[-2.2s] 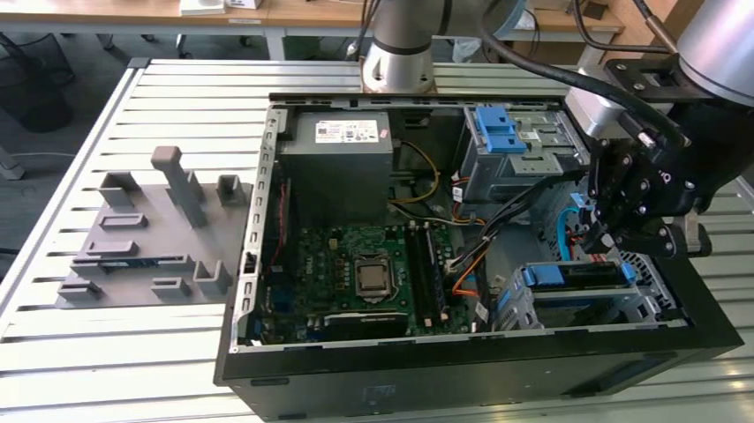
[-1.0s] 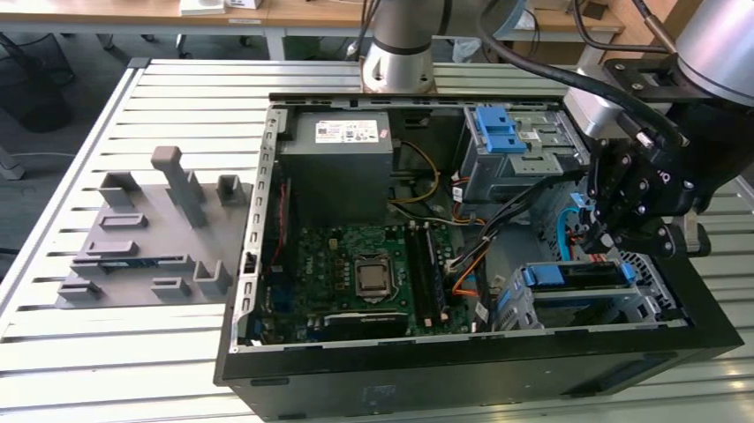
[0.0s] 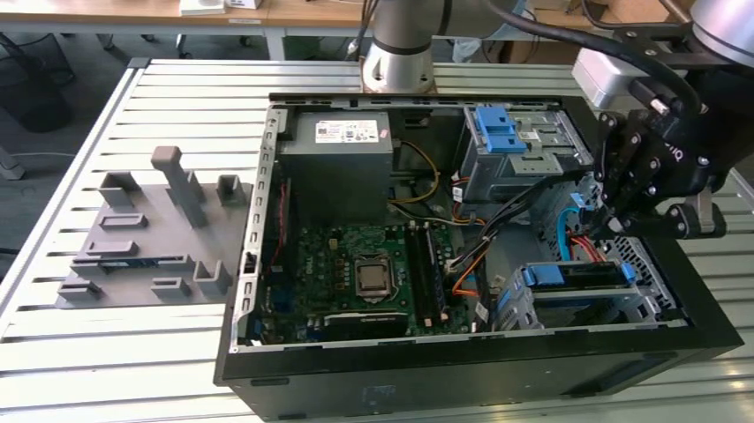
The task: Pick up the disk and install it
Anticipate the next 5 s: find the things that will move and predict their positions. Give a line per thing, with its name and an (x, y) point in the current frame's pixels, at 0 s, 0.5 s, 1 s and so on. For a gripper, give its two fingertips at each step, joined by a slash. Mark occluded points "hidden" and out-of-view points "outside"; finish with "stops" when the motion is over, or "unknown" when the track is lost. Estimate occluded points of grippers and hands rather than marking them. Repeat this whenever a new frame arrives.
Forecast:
gripper: (599, 234)/(600, 234) (599, 223)/(599, 224) (595, 214)/(595, 215) (591, 207)/(591, 207) (591, 207)/(591, 207) (587, 204)/(590, 210) (582, 203)/(589, 215) (580, 204)/(587, 217) (577, 209)/(583, 221) (575, 213)/(578, 218) (569, 202)/(572, 207)

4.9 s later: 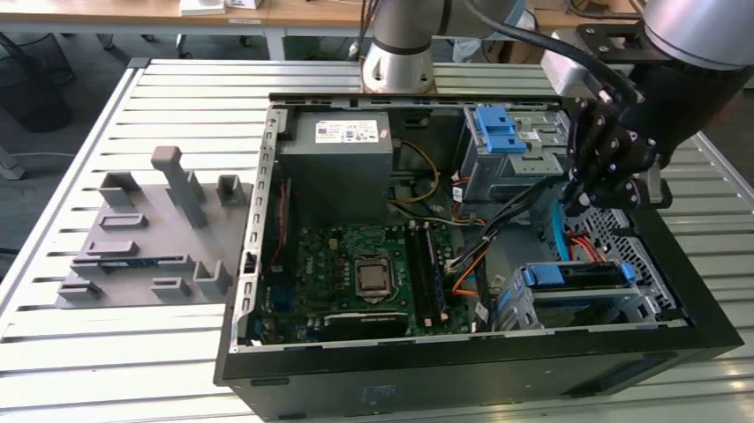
blue SATA cable: (564, 224) (563, 230) (564, 235) (564, 237) stops
gripper: (570, 204)/(572, 208) (569, 213)/(571, 217) (572, 237)/(575, 242) (573, 239)/(575, 244) (574, 243)/(576, 248) (576, 250)/(579, 255) (577, 253)/(579, 258) (578, 256)/(580, 261) stops

